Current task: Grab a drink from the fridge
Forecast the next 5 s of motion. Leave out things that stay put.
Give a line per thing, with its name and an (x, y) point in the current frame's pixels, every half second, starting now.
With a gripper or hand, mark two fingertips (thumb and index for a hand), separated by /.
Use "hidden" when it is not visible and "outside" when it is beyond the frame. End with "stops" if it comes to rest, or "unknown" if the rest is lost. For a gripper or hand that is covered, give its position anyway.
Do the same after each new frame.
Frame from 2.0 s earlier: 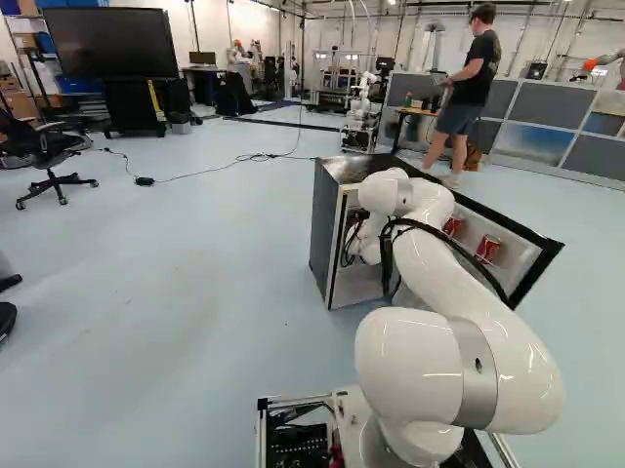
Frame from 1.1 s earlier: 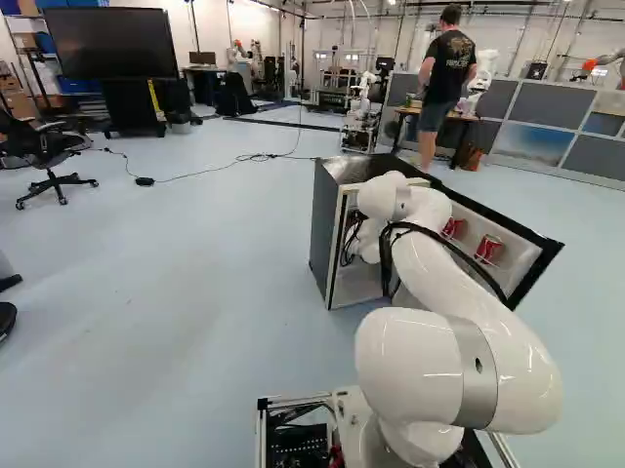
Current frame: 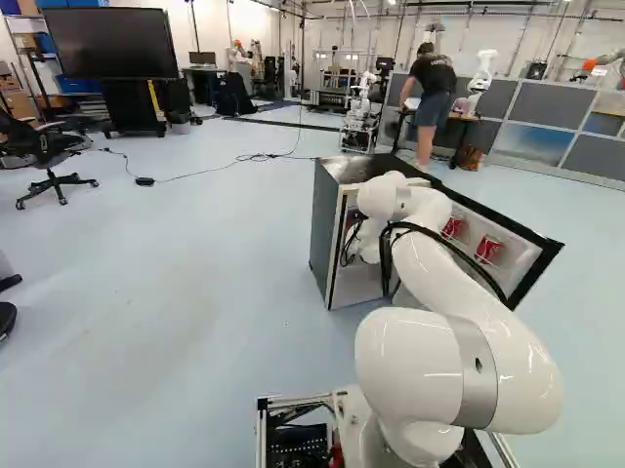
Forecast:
human hand on the left: outside outside outside (14, 460)/(37, 437) (24, 466)/(68, 457) (32, 466)/(66, 453) (26, 466)/(66, 451) (40, 466)/(64, 450) (30, 466)/(64, 450) (20, 466)/(64, 450) (26, 466)/(64, 451)
robot's right gripper: (366, 223)/(366, 223) (362, 223)/(370, 223) (354, 224)/(379, 224) stops

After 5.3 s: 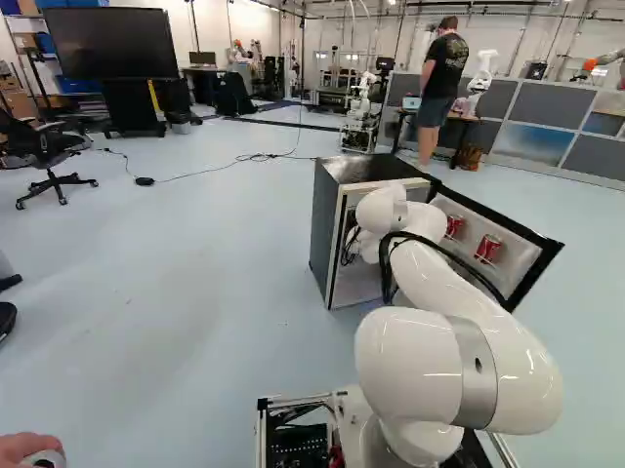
human hand on the left: (32, 466)/(63, 451) (29, 466)/(61, 452) (24, 466)/(61, 452) (14, 466)/(61, 451) (14, 466)/(61, 451) (10, 466)/(61, 451) (8, 466)/(59, 454) (3, 466)/(53, 456) (8, 465)/(45, 451) (5, 457)/(23, 438) (0, 448)/(3, 427)
robot's right gripper: (355, 220)/(380, 221) (355, 220)/(379, 220) (362, 218)/(371, 218) (363, 217)/(371, 217) (365, 219)/(373, 219) (367, 224)/(375, 224) (369, 230)/(378, 230) (372, 234)/(381, 234) (376, 234)/(386, 235) (381, 235)/(391, 235) (384, 233)/(395, 234)

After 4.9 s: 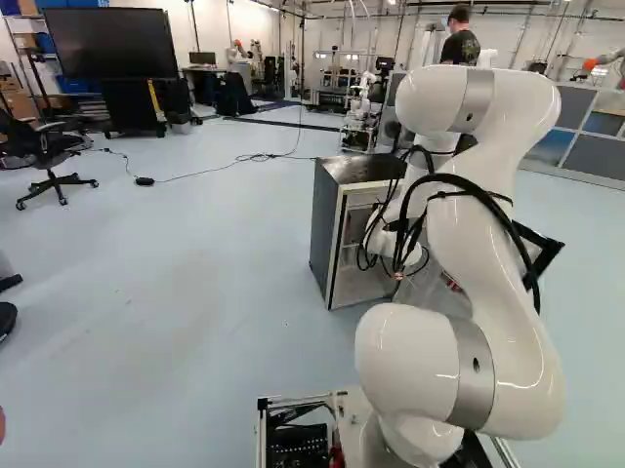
robot's right gripper: (384, 234)/(394, 235) (385, 225)/(396, 225) (383, 213)/(395, 214) (385, 202)/(397, 202) (387, 192)/(400, 193) (385, 183)/(398, 184) (381, 177)/(393, 177) (374, 173)/(385, 173) (367, 170)/(378, 169) (361, 168)/(372, 167) (357, 168)/(372, 167)

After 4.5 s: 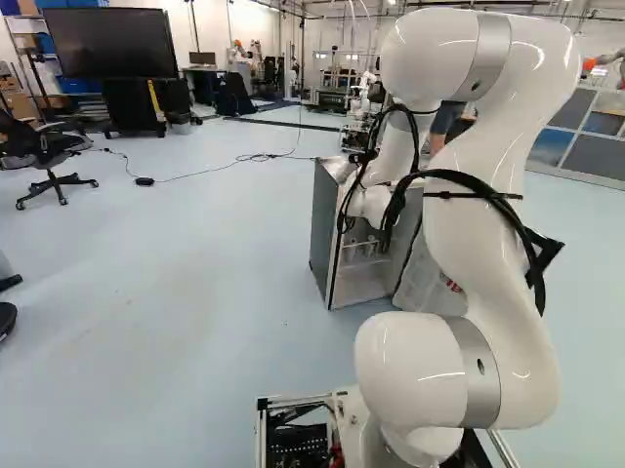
robot's right gripper: (361, 168)/(372, 167) (357, 168)/(372, 167) (348, 170)/(382, 168) (353, 166)/(389, 164) (367, 160)/(406, 159) (384, 151)/(424, 151) (399, 148)/(441, 149) (413, 150)/(455, 152) (426, 153)/(469, 155) (440, 155)/(483, 158) (452, 161)/(495, 166)

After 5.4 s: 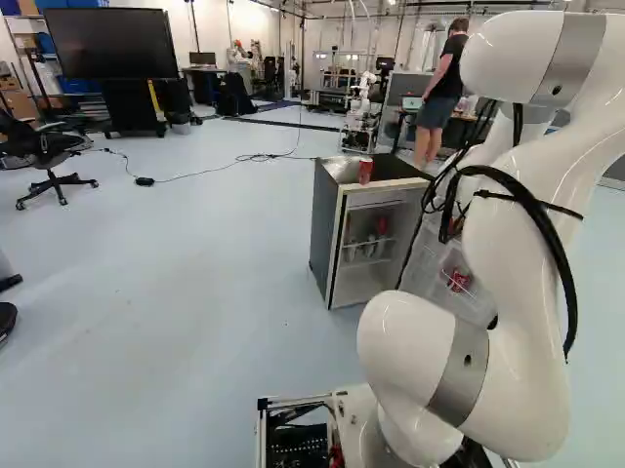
black mini fridge door: (469, 259) (469, 259) (469, 259) (469, 259) (469, 259) (469, 259) (469, 259) (469, 259) (469, 259) (459, 262) (444, 264)
robot's right gripper: (461, 167)/(505, 173) (473, 175)/(518, 181) (480, 183)/(525, 191) (485, 191)/(529, 200) (487, 197)/(531, 207) (487, 206)/(530, 218) (488, 212)/(530, 225) (493, 212)/(535, 225) (487, 223)/(529, 236) (478, 224)/(520, 238) (466, 224)/(507, 238)

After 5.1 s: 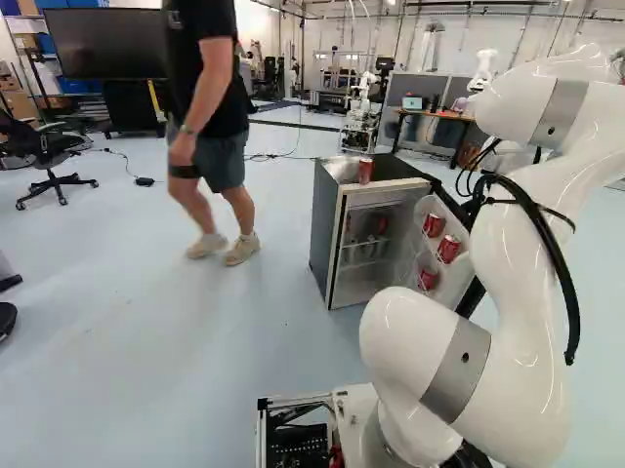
black mini fridge door: (440, 264) (416, 264) (393, 263) (386, 255) (380, 248) stops
robot's right gripper: (463, 224)/(503, 237) (446, 219)/(485, 230) (430, 214)/(467, 223) (424, 213)/(460, 221) (421, 215)/(457, 224) (416, 215)/(453, 223) (408, 213)/(445, 219) (399, 211)/(436, 217) (388, 211)/(425, 215) (375, 210)/(411, 213) (365, 209)/(400, 211)

